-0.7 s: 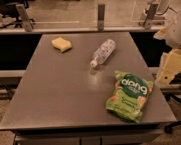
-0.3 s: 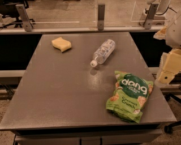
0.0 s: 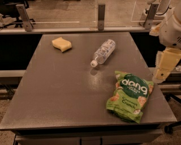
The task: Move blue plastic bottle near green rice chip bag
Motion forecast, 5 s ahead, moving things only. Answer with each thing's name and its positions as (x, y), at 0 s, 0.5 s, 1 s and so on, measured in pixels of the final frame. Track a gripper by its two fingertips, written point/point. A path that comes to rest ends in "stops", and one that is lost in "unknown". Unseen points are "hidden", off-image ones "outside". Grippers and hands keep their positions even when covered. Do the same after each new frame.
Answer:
robot gripper: (150, 34)/(156, 82) (130, 22)/(144, 65) (114, 16)/(135, 53) (102, 15)/(127, 48) (95, 20)/(122, 48) (90, 29)/(122, 47) (86, 38)/(123, 46) (86, 41)/(123, 46) (87, 43)/(123, 47) (86, 45)/(122, 48) (84, 46)/(120, 51)

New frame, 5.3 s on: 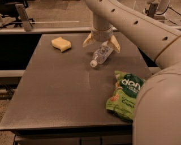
clear plastic bottle with blue label: (104, 52) (103, 52) (100, 52) (101, 52) (102, 51) (104, 55) (104, 59) (104, 69) (105, 80) (105, 83) (104, 82)
robot gripper: (83, 46)/(119, 52) (88, 50)/(114, 55) (93, 52)/(108, 56) (94, 52)/(109, 55) (95, 52)/(110, 55) (96, 55)/(113, 59) (95, 59)/(113, 63) (96, 69)/(114, 72) (96, 78)/(115, 81) (96, 82)/(116, 85) (95, 81)/(115, 85)

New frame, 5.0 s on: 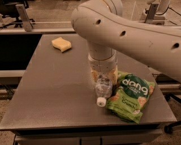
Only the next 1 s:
robot gripper: (95, 81)/(115, 85) (91, 79)/(120, 82) (80, 71)/(132, 76)

